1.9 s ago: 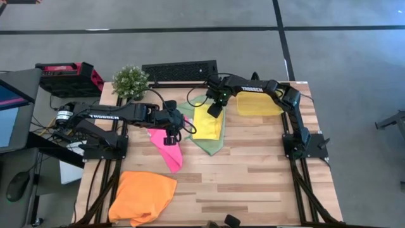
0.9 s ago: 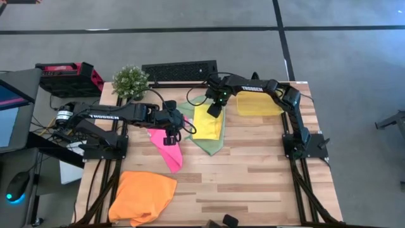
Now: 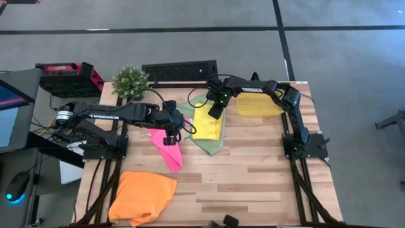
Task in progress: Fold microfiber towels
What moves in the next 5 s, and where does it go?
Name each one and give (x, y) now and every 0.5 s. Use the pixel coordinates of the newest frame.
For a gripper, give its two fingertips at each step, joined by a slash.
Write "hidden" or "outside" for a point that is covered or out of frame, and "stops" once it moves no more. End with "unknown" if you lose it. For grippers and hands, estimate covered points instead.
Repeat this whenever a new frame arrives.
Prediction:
folded yellow towel: (208, 121) (208, 120) (219, 107) (227, 100) (236, 94) (245, 94) (249, 95) (253, 96) (256, 97) stops
robot's right gripper: (216, 111)/(216, 110) (217, 106)/(217, 106) (230, 94)/(230, 94) (239, 90)/(239, 89) (257, 83)/(257, 83) (268, 90)/(268, 90) (270, 95)/(271, 95) (270, 98)/(270, 98) (269, 97)/(270, 97) (267, 98)/(271, 97) (261, 96)/(267, 93)

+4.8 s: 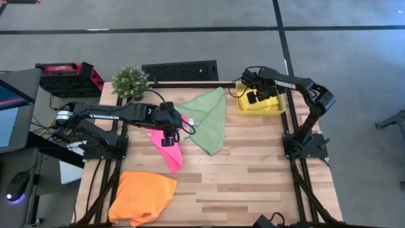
robot's left gripper: (177, 123)/(178, 130) (168, 130)/(170, 136) (151, 137)/(156, 140) (149, 136)/(154, 139) (149, 137)/(154, 140) (148, 138)/(153, 142) (151, 138)/(156, 142) stops
robot's right gripper: (266, 97)/(272, 95) (248, 102)/(254, 98) (232, 120)/(235, 114) (230, 122)/(233, 116) stops

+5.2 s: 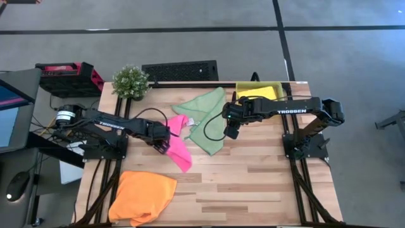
pink towel: (175, 142) (175, 142) (177, 142) (176, 148) (175, 151) (173, 153) stops
robot's left gripper: (156, 141)/(161, 144) (160, 143)/(160, 143) (168, 137)/(168, 137) (166, 152)/(166, 152) (164, 161)/(164, 161) stops
robot's right gripper: (230, 122)/(232, 116) (229, 122)/(232, 117) (225, 123)/(227, 118) (201, 130)/(201, 124) (183, 133)/(183, 127) (178, 131)/(177, 125) (182, 133)/(180, 127) (183, 136)/(181, 131) (185, 140)/(182, 135) (185, 136)/(182, 132) (185, 136)/(182, 131)

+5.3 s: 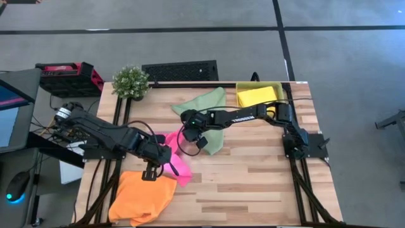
pink towel: (172, 157) (172, 157) (172, 156) (172, 148) (173, 138) (178, 120) (179, 117) (180, 120) (180, 132) (177, 140) (176, 143)
robot's left gripper: (163, 164)/(163, 164) (161, 161)/(161, 161) (161, 161)/(161, 161) (154, 151)/(154, 151) (150, 132)/(150, 132) (152, 112)/(152, 112) (153, 95)/(153, 95) (155, 116)/(155, 116) (155, 147)/(155, 147) (153, 162)/(153, 162) (151, 163)/(151, 163)
robot's right gripper: (185, 136)/(182, 131) (187, 136)/(184, 131) (187, 132)/(186, 130) (189, 127)/(189, 127) (198, 112)/(198, 112) (210, 98)/(210, 98) (210, 97)/(210, 97) (212, 113)/(212, 113) (209, 141)/(209, 140) (209, 152)/(209, 151) (210, 153)/(209, 149)

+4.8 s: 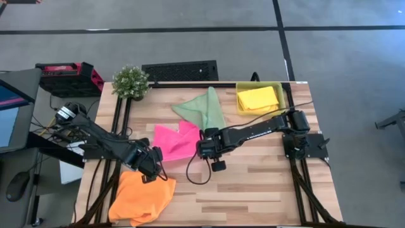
pink towel: (177, 142) (174, 144) (174, 144) (173, 143) (169, 142) (166, 145) stops
robot's left gripper: (152, 162)/(152, 162) (148, 163)/(148, 163) (146, 162)/(146, 162) (145, 162)/(145, 162) (135, 158)/(135, 158) (136, 159)/(136, 159) (136, 159)/(136, 159) (137, 160)/(137, 160) (138, 160)/(138, 160) (138, 160)/(138, 160) (140, 157)/(140, 157)
robot's right gripper: (210, 153)/(210, 150) (207, 147)/(206, 141) (205, 135)/(204, 129) (208, 134)/(208, 129) (211, 132)/(211, 127) (210, 132)/(210, 127) (194, 144)/(193, 139) (190, 143)/(189, 138) (188, 146)/(187, 141) (189, 146)/(188, 142) (189, 145)/(189, 145)

